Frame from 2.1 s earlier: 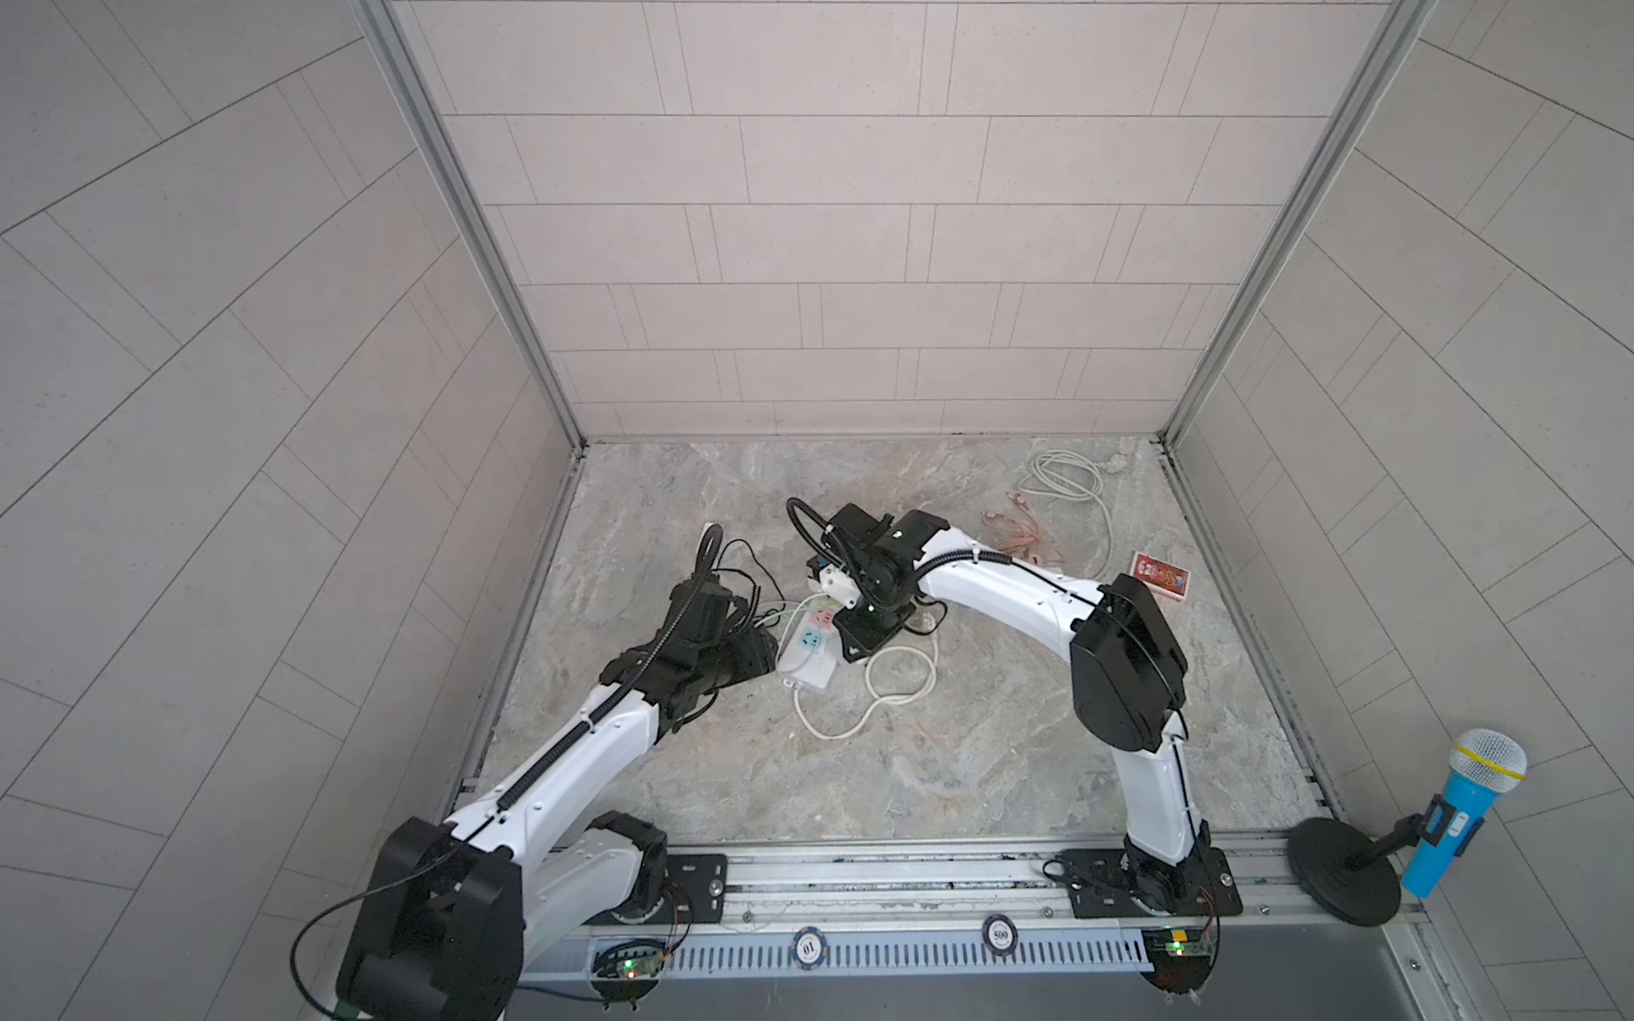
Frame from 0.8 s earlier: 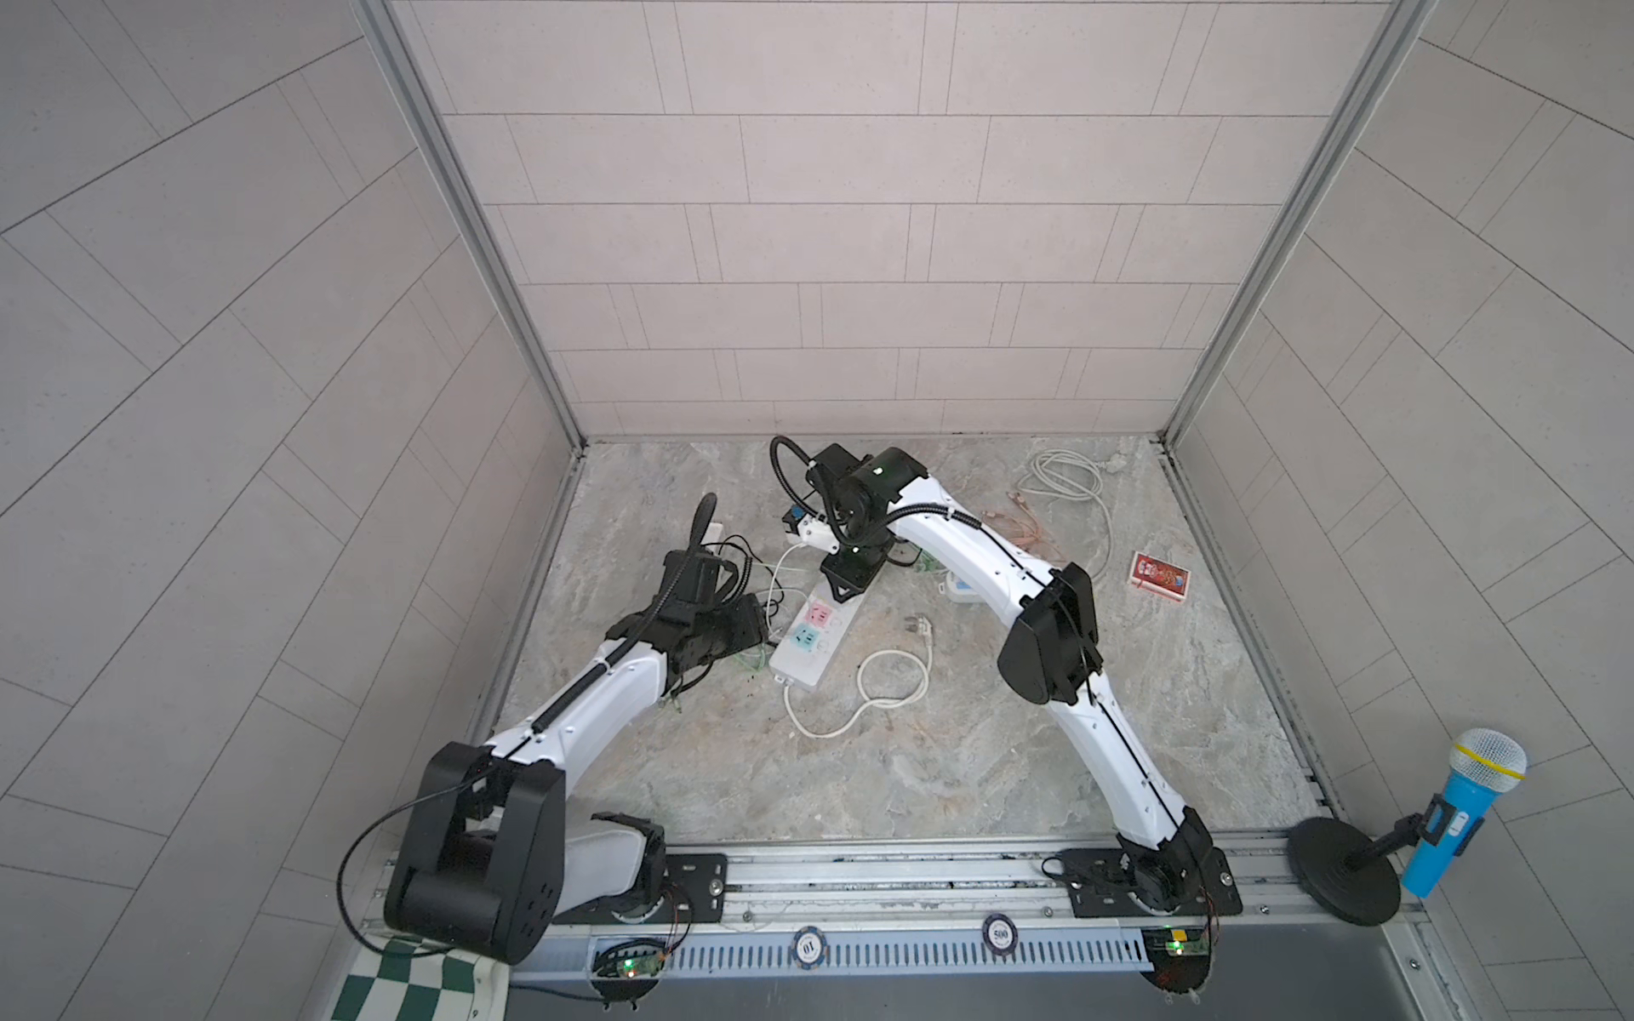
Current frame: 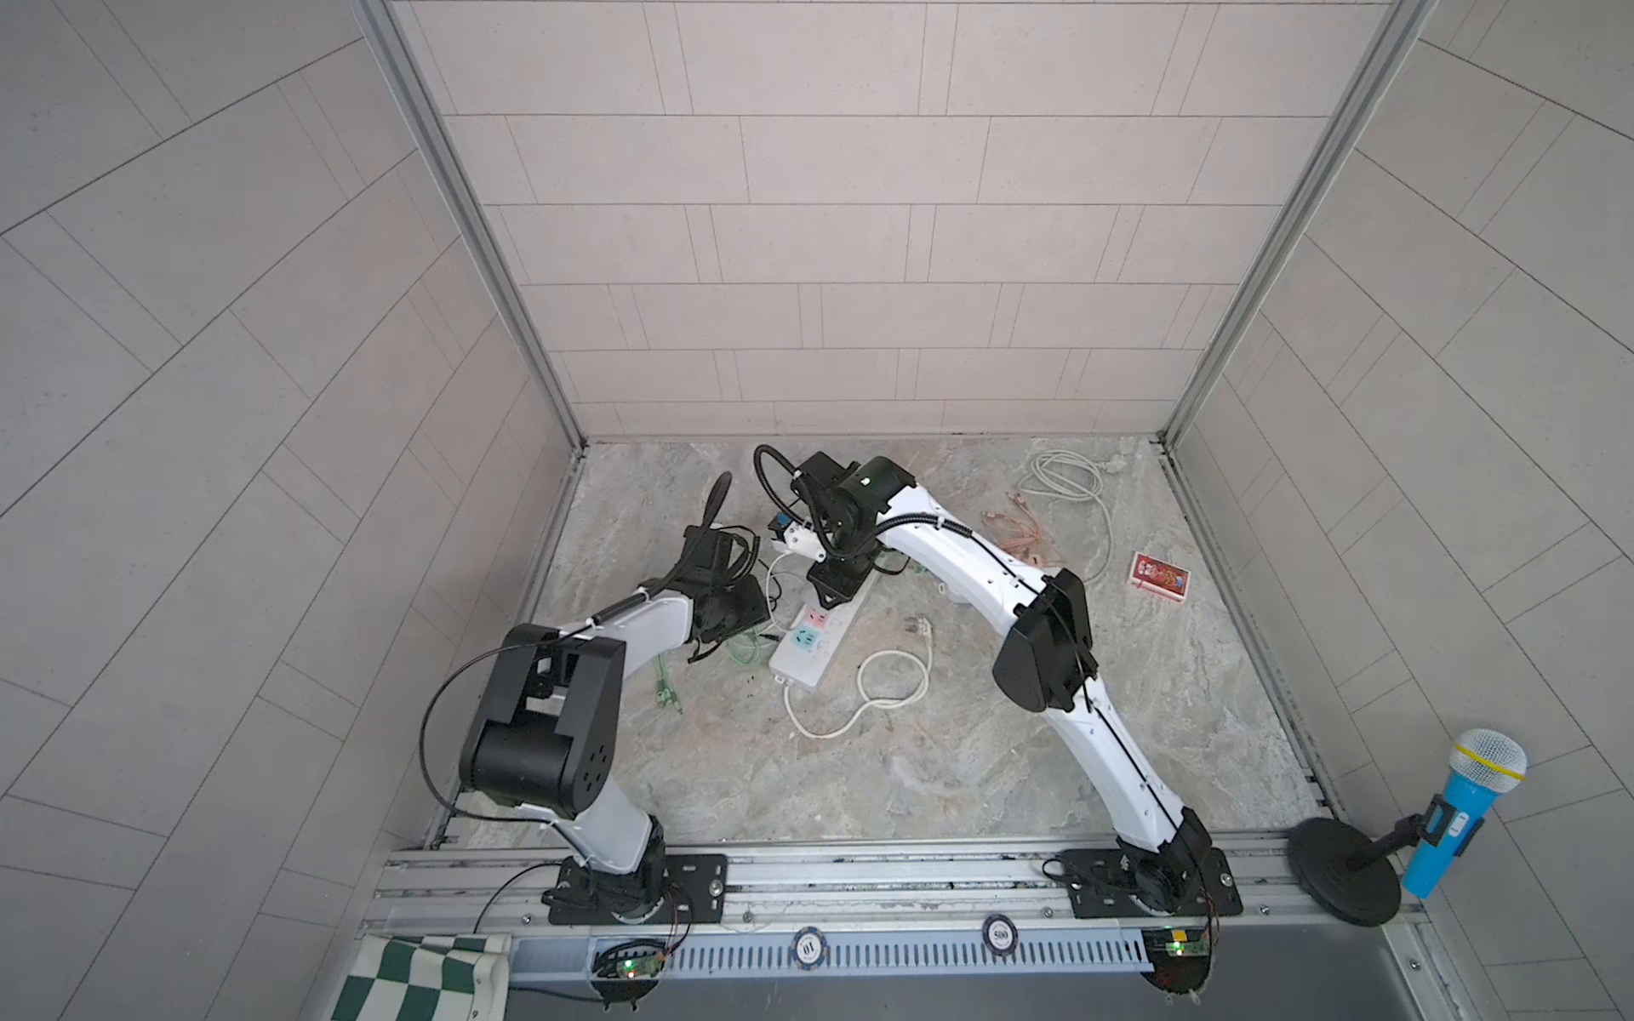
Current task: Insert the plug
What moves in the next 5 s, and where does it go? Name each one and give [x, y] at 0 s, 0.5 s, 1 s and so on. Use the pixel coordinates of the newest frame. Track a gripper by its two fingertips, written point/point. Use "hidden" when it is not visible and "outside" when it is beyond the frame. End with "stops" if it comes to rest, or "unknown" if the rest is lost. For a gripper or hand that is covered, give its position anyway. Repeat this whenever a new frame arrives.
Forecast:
long white power strip: [832, 605] [832, 605] [835, 606] [840, 610] [848, 616] [851, 624] [853, 634] stops
left gripper: [768, 615]/[761, 600] [764, 607]/[756, 592] [788, 610]/[780, 595] [806, 619]/[798, 603] [809, 636]/[801, 620] [804, 648]/[797, 633] [793, 656]/[785, 641] [782, 663]/[774, 648] stops
right gripper: [820, 597]/[842, 605] [820, 600]/[842, 607] [822, 603]/[845, 610] [828, 607]/[851, 614] [835, 614]/[861, 619] [837, 624]/[863, 629] [836, 637]/[863, 642] stops

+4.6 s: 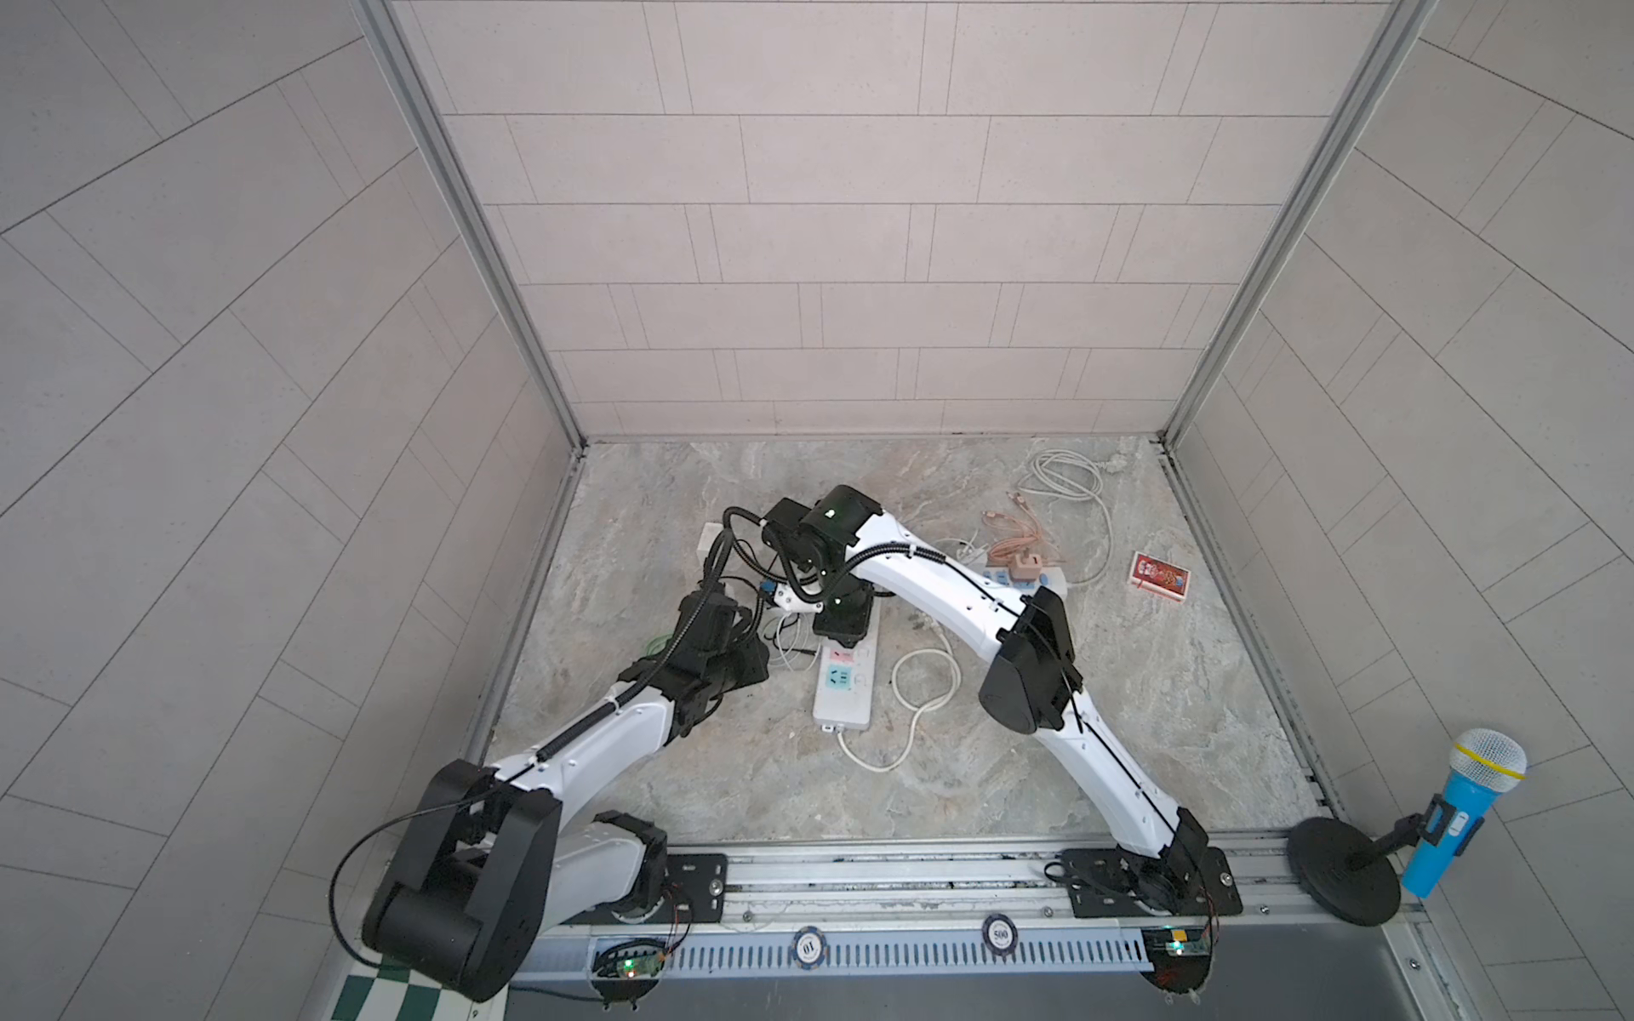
left gripper: [771, 664]/[763, 648] [769, 664]/[762, 648] [768, 664]/[761, 648] [765, 664]/[759, 648] [760, 665]/[755, 649] [754, 669]/[748, 651] [761, 664]/[756, 646] [782, 647]/[777, 625] [792, 635]/[787, 610] [790, 625]/[785, 599] [783, 619]/[776, 593]

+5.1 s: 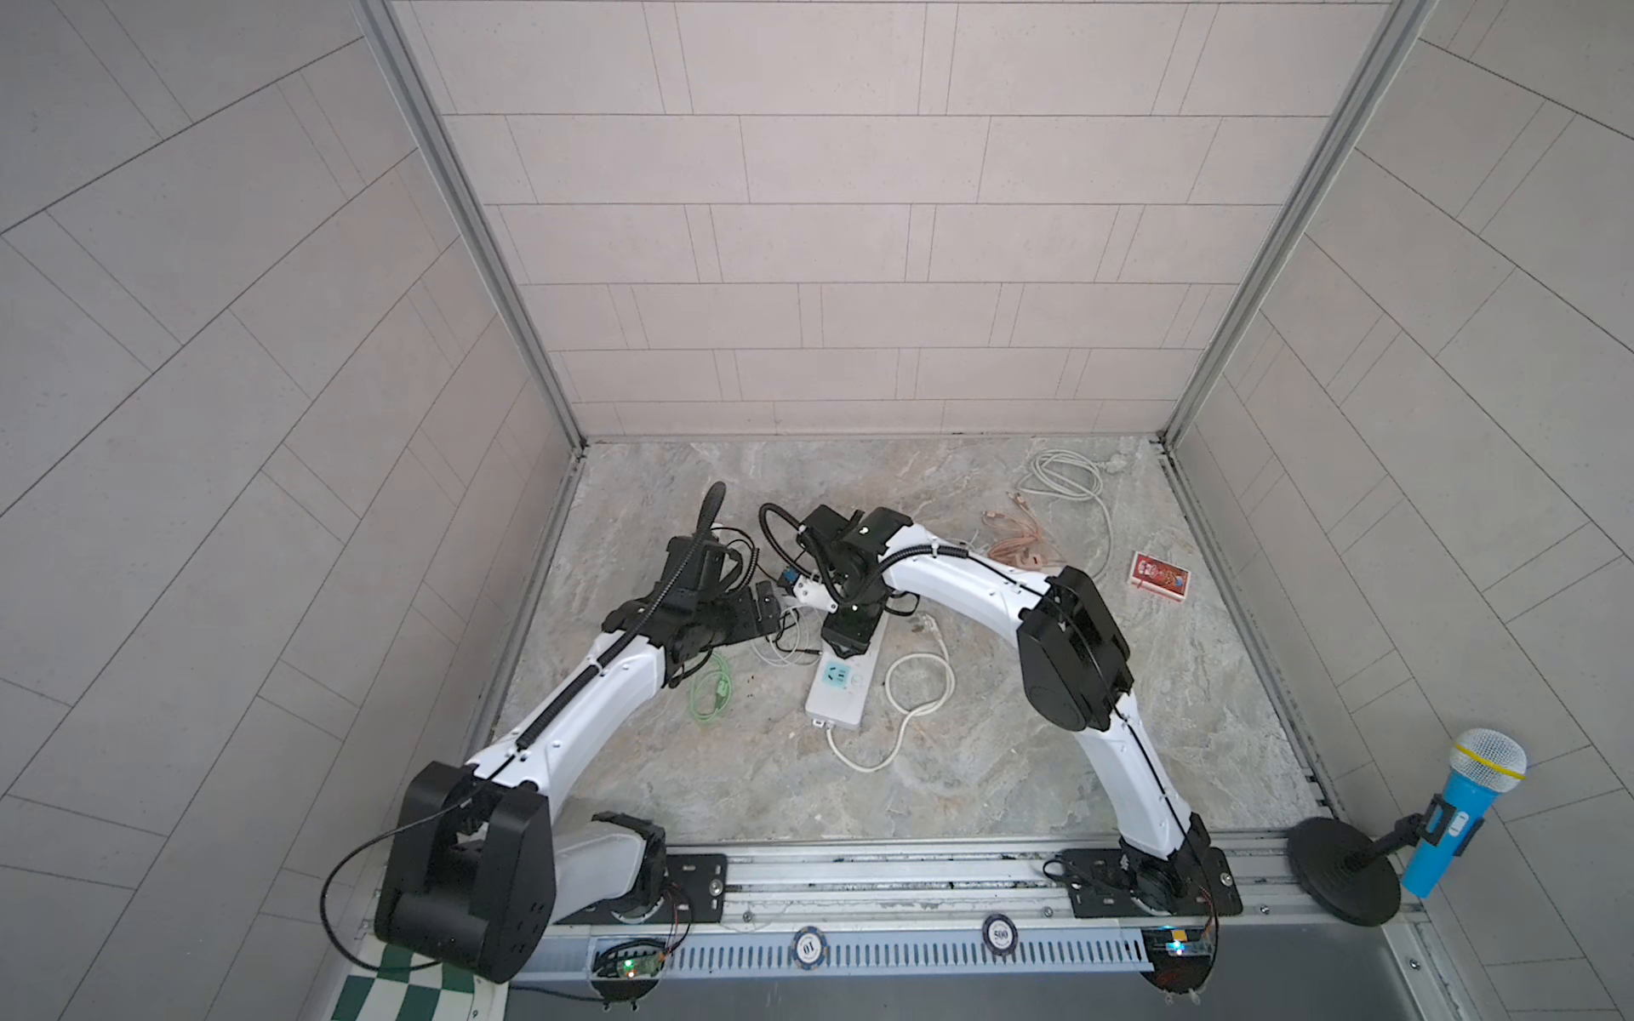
white charger with black cable: hidden hidden hidden hidden hidden hidden [758, 531] [777, 553] [789, 572] stops
left gripper: [781, 618]/[774, 592] [767, 583]/[758, 559] [760, 546]/[746, 532] [747, 539]/[719, 541] [731, 536]/[694, 544] [736, 535]/[720, 533] [746, 534]/[753, 519] [765, 554]/[786, 533] [774, 577]/[799, 550] stops
right gripper: [832, 648]/[858, 653] [843, 636]/[871, 644] [862, 625]/[895, 638] [868, 617]/[906, 634] [868, 615]/[906, 633] [866, 611]/[904, 631] [864, 605]/[900, 629] [834, 624]/[867, 647] [811, 625]/[836, 639] [808, 593]/[824, 613] [802, 582]/[812, 599]

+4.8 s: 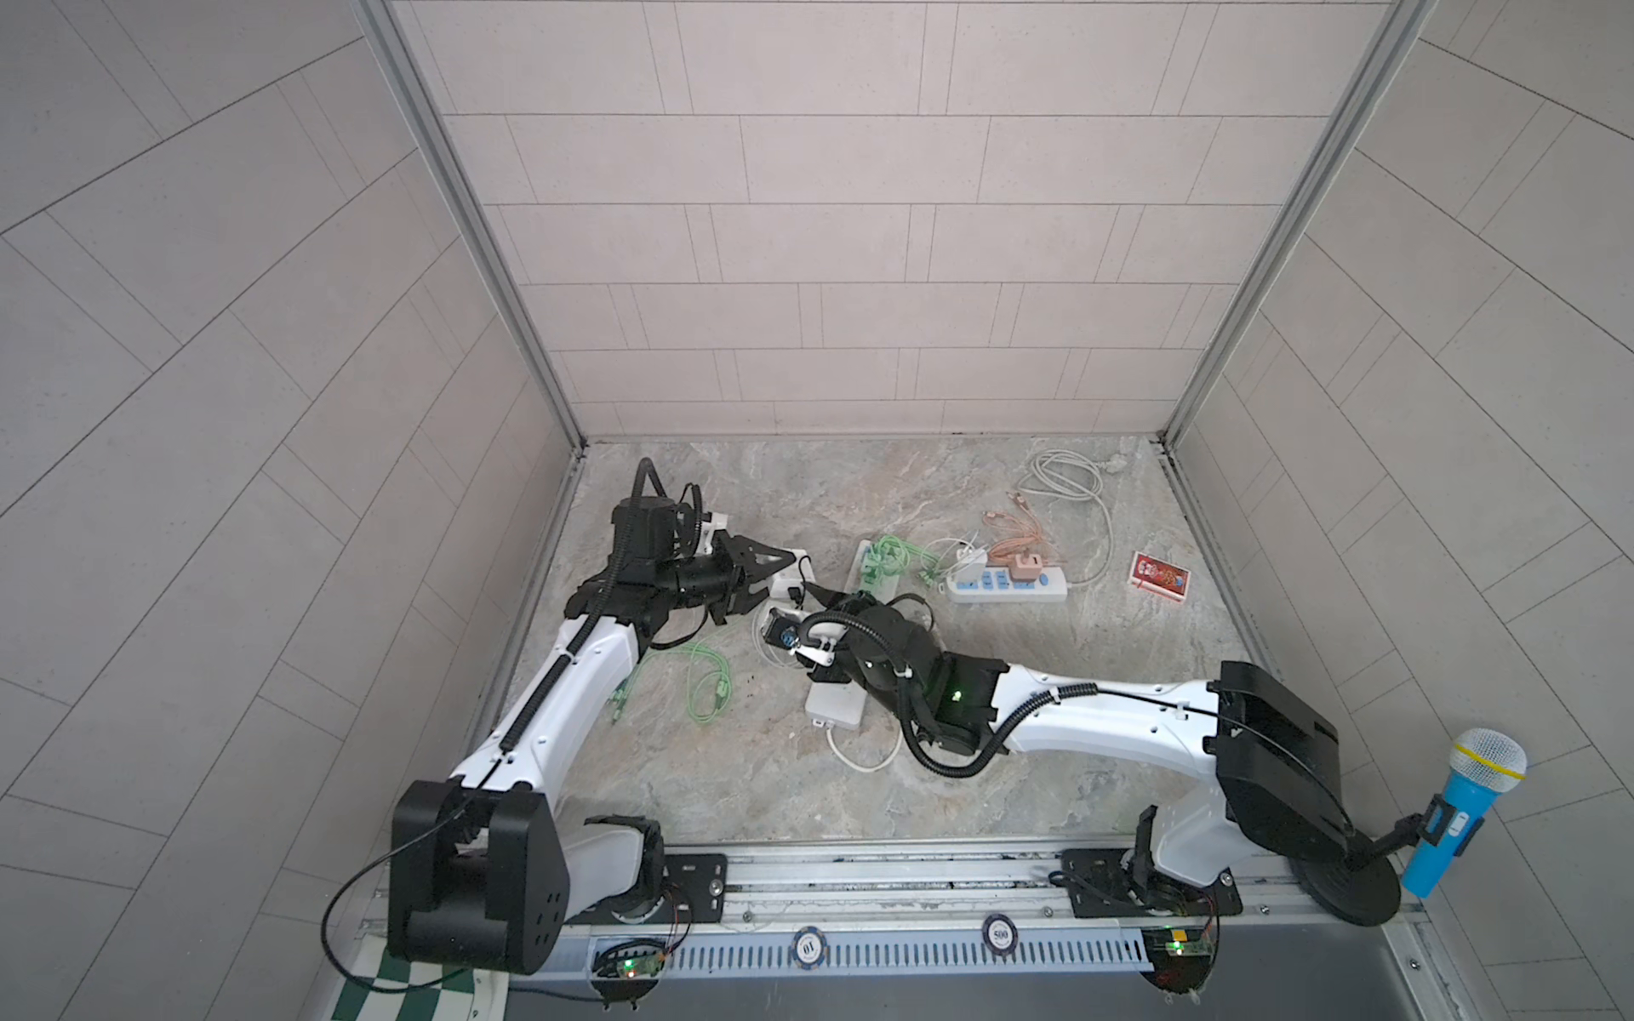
white charger with black cable: [792, 572] [786, 567] [781, 563] [783, 574] [786, 587] [788, 591] [791, 591] [820, 571] [874, 506] [939, 438] [1012, 404]
right gripper: [804, 585]/[817, 600] [799, 578]/[801, 599] [793, 571]/[784, 598] [797, 571]/[783, 602] [803, 573]/[786, 607] [804, 575]/[788, 610] [808, 573]/[791, 606] [828, 561]/[818, 588] [882, 504]/[870, 528] [949, 440]/[928, 461] [1027, 411]/[993, 427]

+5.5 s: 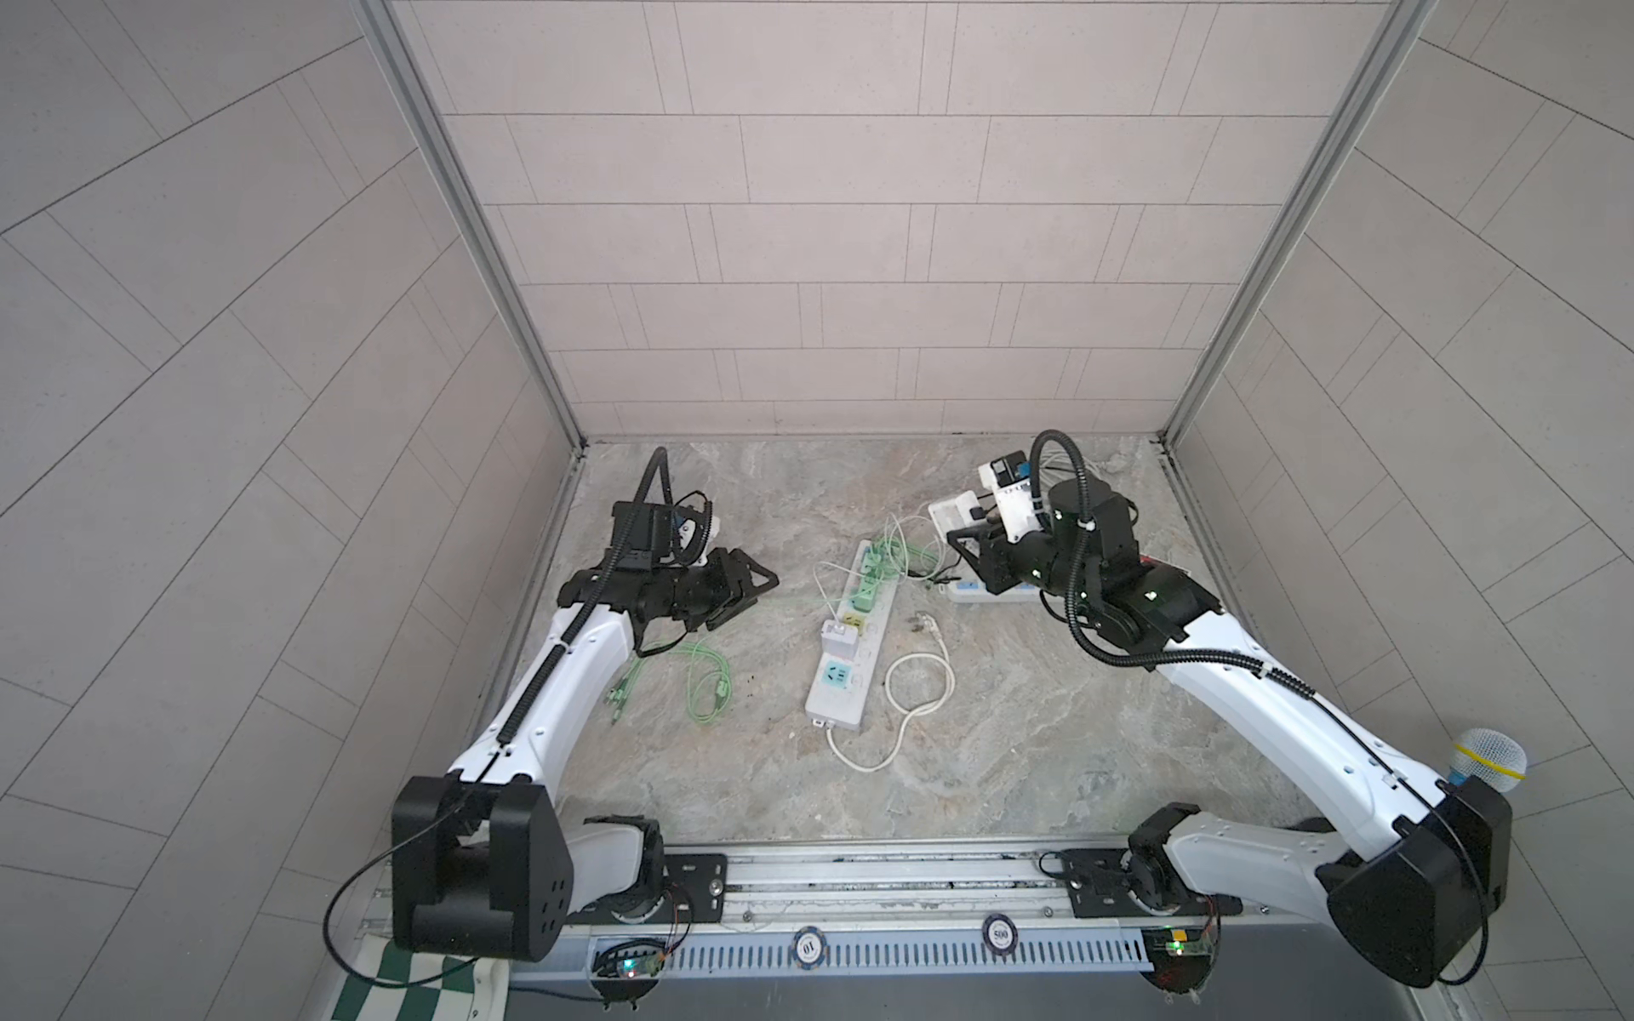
long white power strip: [853, 638] [853, 638] [853, 638] [853, 638] [853, 637] [853, 636] [851, 634] [847, 630] [830, 613] [817, 570] [809, 544]
white charger with black cable: [957, 516] [896, 628] [855, 653] [851, 657] [845, 659] [840, 661] [837, 662] [831, 660] [809, 641] [792, 590] [781, 558]
left gripper: [763, 590]/[779, 579] [763, 610]/[779, 600] [758, 628]/[771, 618] [758, 628]/[771, 618] [759, 628]/[772, 618] [761, 628]/[774, 618] [758, 627]/[772, 616] [751, 623]/[766, 613] [728, 613]/[740, 602] [707, 616]/[716, 601] [694, 616]/[700, 597]
right gripper: [970, 516]/[947, 539] [911, 625]/[896, 651] [866, 646]/[860, 674] [859, 649]/[856, 675] [853, 652]/[851, 677] [848, 653]/[848, 679] [843, 652]/[845, 678] [833, 647]/[838, 673] [809, 630]/[817, 656] [787, 583]/[799, 607] [773, 554]/[789, 577]

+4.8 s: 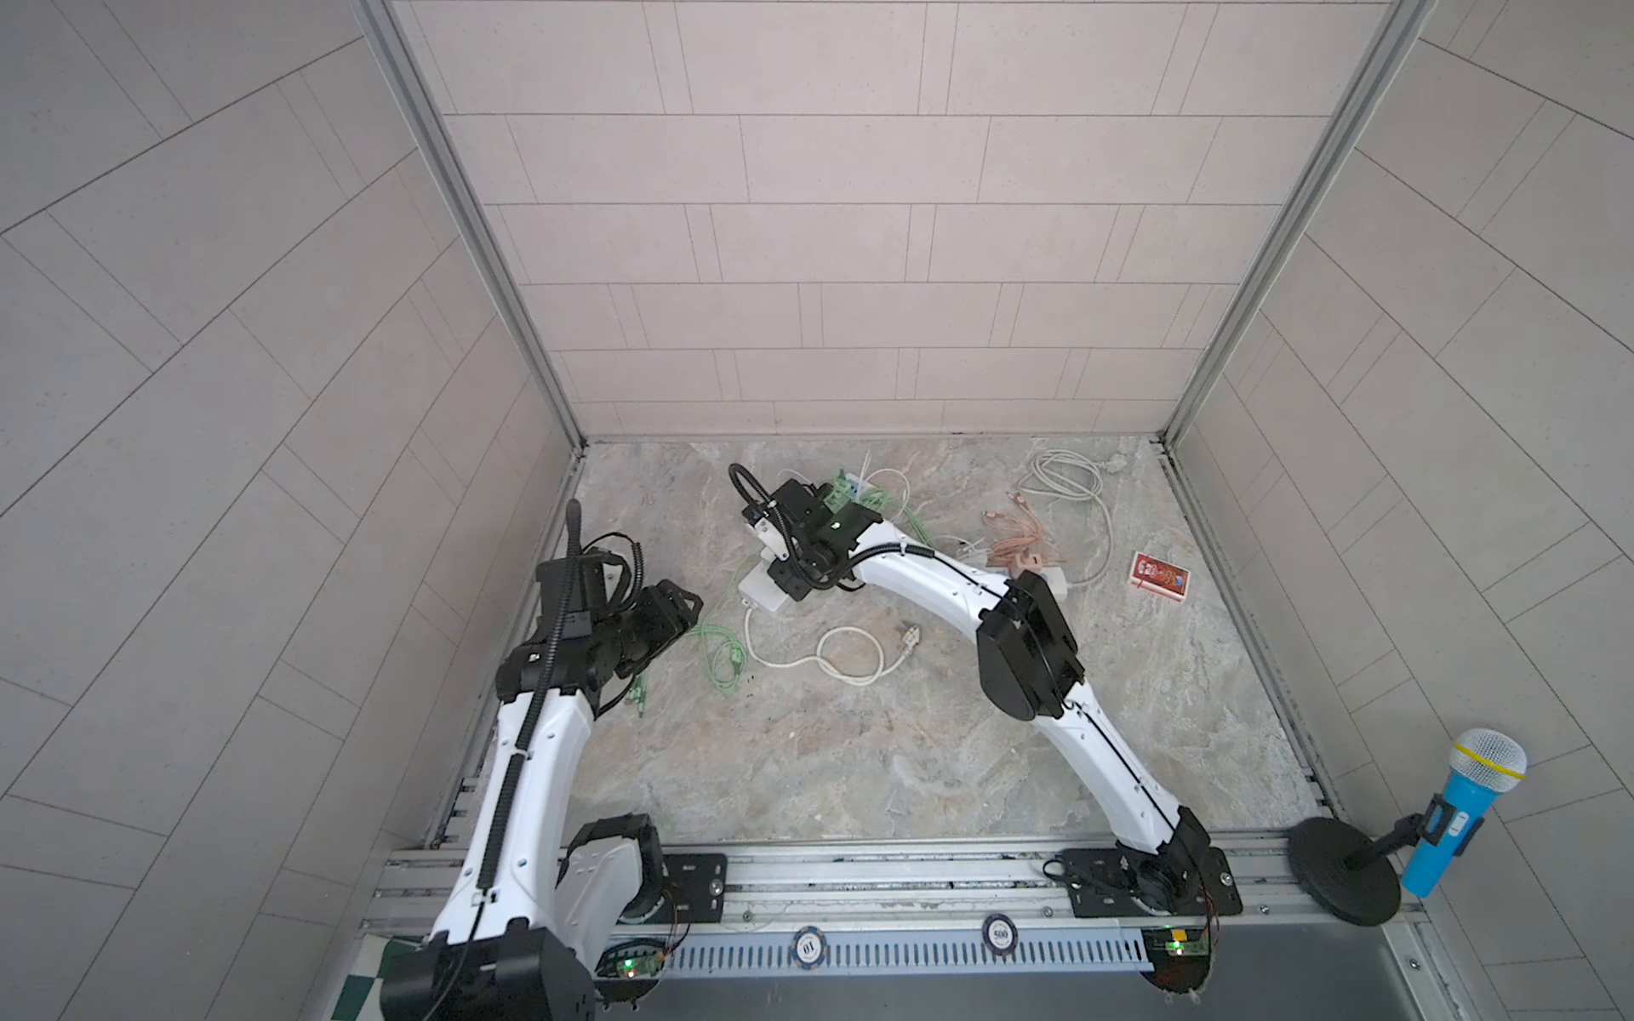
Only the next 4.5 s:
left gripper: [694, 618]/[702, 600] [692, 613]/[698, 593] [696, 611]/[699, 586] [691, 592]/[685, 562] [679, 573]/[665, 538] [684, 579]/[661, 544] [689, 590]/[643, 564] [702, 607]/[613, 607] stops
right gripper: [774, 554]/[789, 577] [771, 554]/[789, 577] [777, 550]/[797, 577] [854, 543]/[877, 573] [963, 525]/[980, 564] [1024, 544]/[1054, 546] [1049, 564]/[1144, 574] [1049, 590]/[1149, 595] stops

